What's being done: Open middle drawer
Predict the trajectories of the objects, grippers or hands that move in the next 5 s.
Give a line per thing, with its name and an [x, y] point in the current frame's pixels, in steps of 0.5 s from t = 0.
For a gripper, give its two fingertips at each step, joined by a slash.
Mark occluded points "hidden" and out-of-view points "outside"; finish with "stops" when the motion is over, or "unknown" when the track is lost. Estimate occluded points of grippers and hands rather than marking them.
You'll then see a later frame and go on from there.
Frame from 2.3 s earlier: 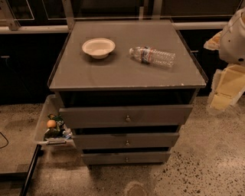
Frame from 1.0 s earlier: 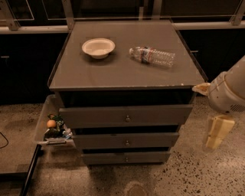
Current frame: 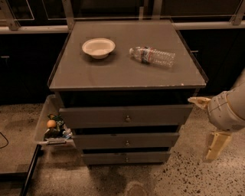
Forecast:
robot gripper: [188, 100]/[209, 160] [177, 113]/[194, 168] [167, 126]/[181, 176] [164, 128]/[179, 177] [162, 131]/[176, 177] [159, 134]/[172, 177] [157, 135]/[169, 175] [156, 132]/[167, 171] [155, 128]/[164, 165] [155, 127]/[162, 161] [156, 126]/[160, 158]

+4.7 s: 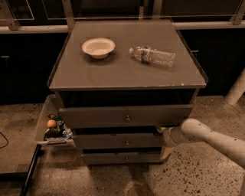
gray drawer with metal knob: [126, 139] [126, 139] [126, 139] [126, 141] [126, 144] [126, 145] [126, 145] [126, 144] [126, 144] [126, 146] [126, 148]
robot gripper: [155, 126]/[161, 159] [156, 126]/[160, 158] [154, 128]/[157, 153] [153, 132]/[154, 148] [155, 139]/[156, 150] [155, 140]/[156, 151] [155, 139]/[157, 151] [158, 138]/[161, 159] [159, 134]/[165, 170] [158, 140]/[159, 162] [158, 146]/[159, 159]

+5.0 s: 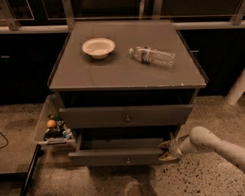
gray drawer with metal knob: [126, 148] [126, 148] [126, 148] [126, 148] [126, 149] [125, 151] [125, 154] [125, 154] [125, 154] [125, 154] [125, 156]
robot gripper: [158, 146]/[159, 159] [158, 146]/[159, 159] [158, 145]/[158, 158] [159, 146]/[161, 165] [159, 147]/[163, 171] [160, 152]/[163, 171] [161, 157]/[162, 170] [161, 157]/[163, 172] [161, 156]/[166, 177] [161, 157]/[166, 178] [162, 161]/[164, 176]

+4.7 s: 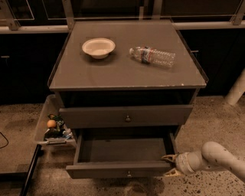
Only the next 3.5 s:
robot gripper: [161, 158]/[163, 175] [163, 163]/[165, 177] [164, 165]/[165, 178] [164, 165]/[165, 178] [164, 164]/[166, 180] [164, 153]/[174, 189] [166, 145]/[180, 190] [167, 141]/[183, 189]

